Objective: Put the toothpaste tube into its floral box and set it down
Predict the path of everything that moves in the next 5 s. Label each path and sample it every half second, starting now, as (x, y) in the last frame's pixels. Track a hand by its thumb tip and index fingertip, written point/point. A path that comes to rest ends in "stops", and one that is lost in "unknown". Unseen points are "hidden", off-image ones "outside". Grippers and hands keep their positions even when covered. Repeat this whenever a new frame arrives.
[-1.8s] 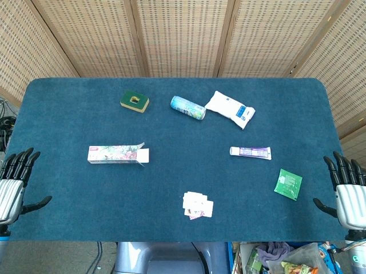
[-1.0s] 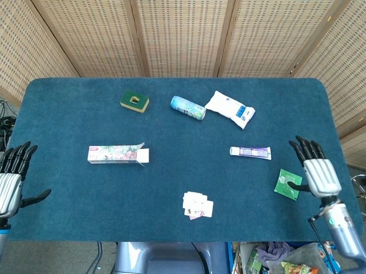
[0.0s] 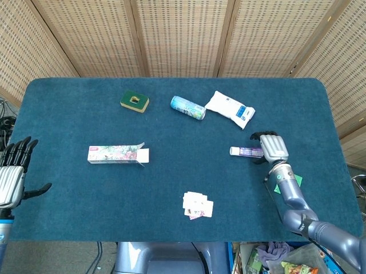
purple toothpaste tube: (250, 152) (250, 152) (250, 152) (252, 152) (260, 156) (269, 161) (275, 164) (274, 167) (269, 166) (264, 164) (258, 163)
floral toothpaste box: (117, 154) (117, 154) (117, 154) (117, 154) (117, 154) (117, 154) (119, 153) (129, 150) (161, 144) (188, 146) (205, 153)
left robot hand: (51, 184)/(38, 140) (50, 182)/(34, 138) (51, 181)/(36, 137) (56, 177)/(45, 133) (74, 167)/(72, 126) (98, 165)/(103, 128) (113, 166)/(121, 137) (123, 160)/(129, 140) (148, 150)/(162, 132) (173, 150)/(191, 133) (190, 156)/(208, 140)
right robot hand: (254, 162)/(250, 138) (250, 163)/(246, 141) (251, 160)/(249, 144) (253, 159)/(251, 145) (260, 161)/(259, 148) (269, 166)/(268, 154) (274, 169)/(273, 157) (273, 171)/(272, 159) (268, 171)/(267, 159) (263, 169)/(262, 157) (258, 168)/(256, 156)

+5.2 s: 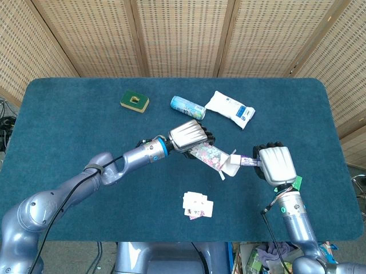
purple toothpaste tube: (256, 162) (254, 164) (250, 163) (244, 161) hidden hidden hidden hidden hidden hidden hidden
floral toothpaste box: (209, 155) (212, 153) (215, 153) (221, 153) (228, 157) (231, 156) (226, 143) (213, 138) (205, 142) (170, 146) (168, 147)
left robot hand: (194, 158)/(213, 143) (197, 157)/(216, 141) (201, 157)/(218, 141) (209, 160)/(223, 141) (220, 166)/(230, 145) (227, 167)/(232, 145) (222, 155)/(221, 132) (209, 149)/(212, 123) (200, 148)/(207, 132) (168, 152)/(175, 138) (161, 155)/(174, 128)
right robot hand: (255, 168)/(254, 155) (254, 169)/(252, 156) (252, 168)/(249, 154) (248, 166)/(247, 150) (250, 165)/(250, 147) (266, 162)/(262, 123) (312, 162)/(311, 106) (320, 146)/(324, 104) (318, 146)/(323, 104) (312, 148)/(316, 107) (309, 148)/(314, 107)

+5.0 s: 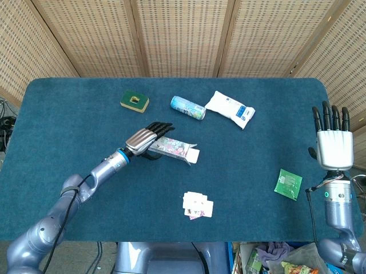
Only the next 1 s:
left robot hand: (161, 155)/(174, 128) (138, 144)/(149, 112) (83, 159)/(75, 117)
right robot hand: (309, 148)/(314, 107) (309, 154)/(315, 113) (296, 176)/(298, 137)

